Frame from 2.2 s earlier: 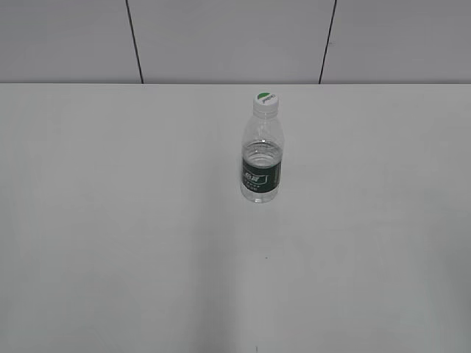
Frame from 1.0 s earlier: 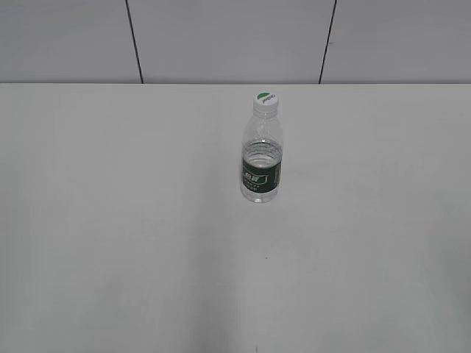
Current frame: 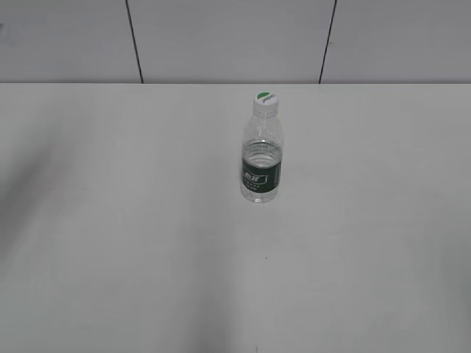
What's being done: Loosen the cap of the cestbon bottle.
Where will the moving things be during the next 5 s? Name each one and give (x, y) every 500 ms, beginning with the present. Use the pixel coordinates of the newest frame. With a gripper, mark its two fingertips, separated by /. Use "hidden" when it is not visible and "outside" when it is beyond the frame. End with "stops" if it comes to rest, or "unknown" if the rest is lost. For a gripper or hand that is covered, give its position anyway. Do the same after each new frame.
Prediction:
clear water bottle with green label: (262, 152) (262, 152) (262, 152) (262, 152) (262, 152) (262, 152) (262, 152) (263, 152) (264, 154) (273, 161) (282, 168)
white and green bottle cap: (266, 102) (266, 102) (266, 102) (266, 102) (266, 102) (266, 102) (266, 102) (266, 102) (268, 104) (278, 111) (288, 118)
robot's left gripper: outside (124, 82)/(139, 86) (154, 142)/(164, 149) (170, 171)/(177, 180) (170, 141)/(188, 159) (219, 139)/(235, 162) (261, 157)/(275, 179) (275, 159)/(287, 180) (276, 161)/(287, 178) (280, 169)/(288, 186) (294, 179)/(302, 197)

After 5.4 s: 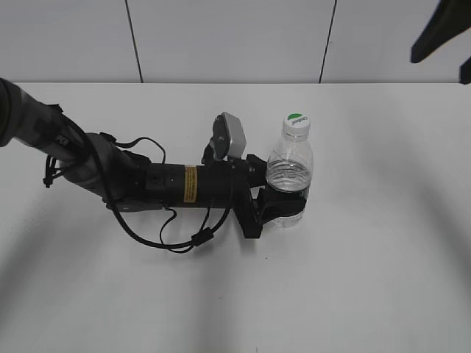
robot's right gripper: (413, 55)/(455, 72) (290, 84)/(329, 94) (274, 114)/(312, 121) (277, 119)/(314, 125) (278, 127)/(310, 131) (283, 127)/(307, 130) (286, 133)/(303, 124) (292, 137)/(294, 121) (297, 140)/(285, 122) (299, 138)/(284, 121) (304, 125)/(288, 108)

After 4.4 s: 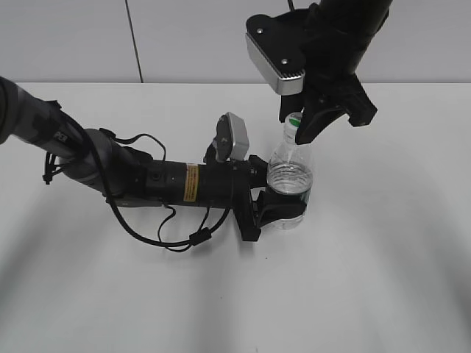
white and green bottle cap: (297, 123) (300, 117) hidden hidden (446, 144) (449, 185) (438, 199) (435, 199) (428, 204) stops
robot's left gripper: (303, 189)/(309, 210) (303, 191)/(309, 211) (304, 191)/(309, 212) (304, 192)/(310, 212) (304, 192)/(310, 213) (305, 192)/(310, 212) (305, 192)/(310, 212) (304, 192)/(310, 212) (305, 192)/(310, 212) (303, 191)/(311, 220) (314, 129)/(325, 157)
robot's right gripper: (299, 139)/(284, 122) (303, 130)/(287, 113) (306, 100)/(302, 81) (347, 73)/(366, 66) (434, 155)/(455, 154) (432, 184)/(453, 185) (422, 203)/(442, 204) (420, 204)/(442, 205) (408, 200)/(439, 203) (408, 195)/(439, 198) (413, 191)/(444, 194)

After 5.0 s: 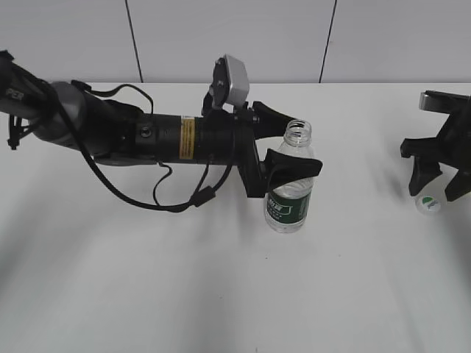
robot's left gripper: (314, 134)/(324, 163) (312, 57)/(329, 81) (147, 7)/(180, 21) (73, 80)/(111, 86) outside outside outside stops
robot's right gripper: (412, 195)/(443, 198) (427, 128)/(460, 132) (447, 97)/outside (458, 106)/outside outside outside outside stops

